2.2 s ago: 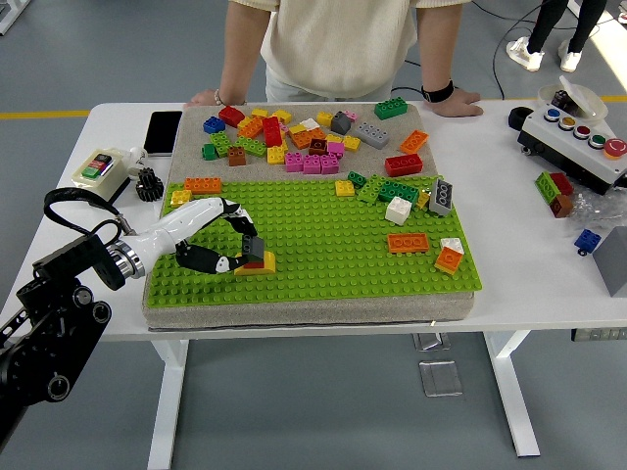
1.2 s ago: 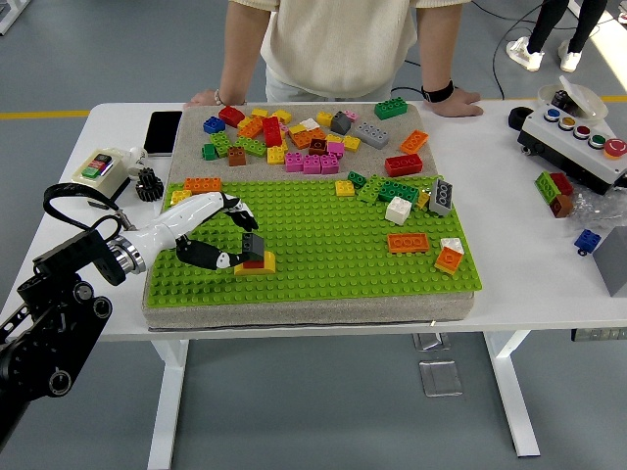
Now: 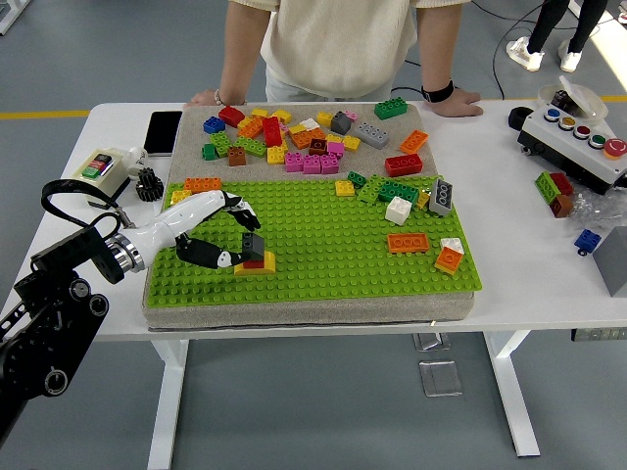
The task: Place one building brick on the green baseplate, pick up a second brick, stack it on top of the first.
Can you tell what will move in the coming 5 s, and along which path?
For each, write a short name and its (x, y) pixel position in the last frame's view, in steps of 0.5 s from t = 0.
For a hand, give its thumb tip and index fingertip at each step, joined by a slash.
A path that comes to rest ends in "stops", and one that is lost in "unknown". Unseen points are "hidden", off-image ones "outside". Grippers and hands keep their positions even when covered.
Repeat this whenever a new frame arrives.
white and black robot hand: (251, 255)/(259, 228) (251, 249)/(261, 217) (244, 255)/(246, 208) (249, 256)/(249, 227) (251, 259)/(249, 237) (251, 262)/(248, 239) (252, 267)/(249, 242) (253, 268)/(251, 242) (254, 271)/(252, 243) (255, 273)/(254, 244) (251, 254)/(251, 223)
human hand on the left: (208, 102)/(185, 106) (208, 102)/(185, 106) (208, 102)/(185, 106) (208, 102)/(185, 106) (208, 102)/(185, 106) (208, 102)/(185, 106) (208, 102)/(185, 106) (208, 102)/(185, 106) (208, 102)/(185, 106) (208, 102)/(186, 106) (191, 83)/(172, 90)
human hand on the right: (480, 97)/(482, 112) (480, 97)/(482, 112) (480, 97)/(482, 112) (480, 97)/(482, 112) (480, 97)/(482, 112) (480, 97)/(482, 112) (480, 97)/(482, 112) (480, 97)/(482, 112) (480, 97)/(482, 112) (480, 97)/(482, 112) (434, 85)/(434, 100)

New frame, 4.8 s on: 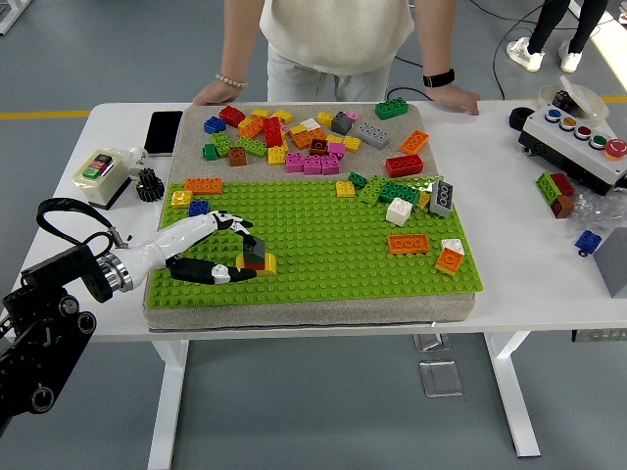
white and black robot hand: (257, 273)/(255, 244) (242, 224)/(245, 192) (211, 166)/(228, 139) (146, 96)/(187, 82) (114, 67)/(159, 54) (110, 63)/(152, 49) (106, 76)/(146, 61) (111, 90)/(148, 74) (127, 95)/(162, 76) (134, 92)/(168, 74) (136, 89)/(170, 72)
human hand on the left: (216, 100)/(193, 104) (154, 59)/(140, 69) (117, 34)/(108, 48) outside outside outside outside outside outside outside outside
human hand on the right: (479, 97)/(477, 114) (366, 68)/(371, 79) (220, 68)/(229, 76) (101, 93)/(114, 101) outside outside outside outside outside outside outside

